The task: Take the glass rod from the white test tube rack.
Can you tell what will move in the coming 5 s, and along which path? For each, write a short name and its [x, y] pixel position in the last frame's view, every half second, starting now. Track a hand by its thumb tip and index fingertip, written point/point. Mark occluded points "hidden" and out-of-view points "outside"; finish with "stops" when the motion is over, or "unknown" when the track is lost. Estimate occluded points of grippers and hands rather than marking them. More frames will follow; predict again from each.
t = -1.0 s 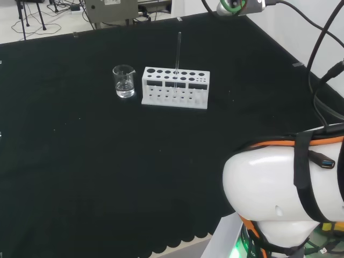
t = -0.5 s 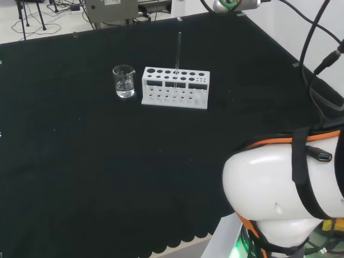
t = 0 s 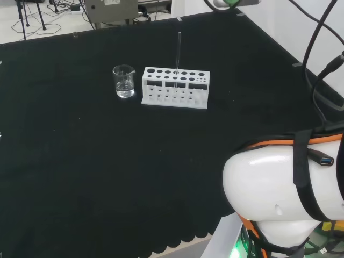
white five-fingered robot hand: outside outside outside outside [184, 6]/[178, 6] [184, 18]/[178, 18] [180, 30]/[175, 28] [179, 40]/[173, 39] [179, 44]/[173, 43] [179, 46]/[173, 46] [178, 49]/[171, 48]

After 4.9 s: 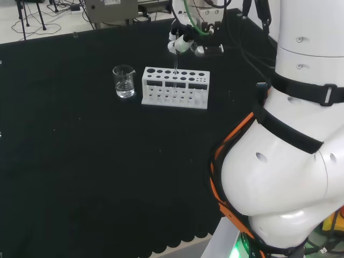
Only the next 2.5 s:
clear glass rod: [176, 65] [175, 65] [176, 59] [176, 51] [175, 41] [174, 34]
white five-fingered robot hand: [178, 49]/[171, 48] [177, 47]/[171, 47] [177, 42]/[172, 43] [177, 33]/[171, 34] [173, 17]/[168, 18] [171, 8]/[166, 9]

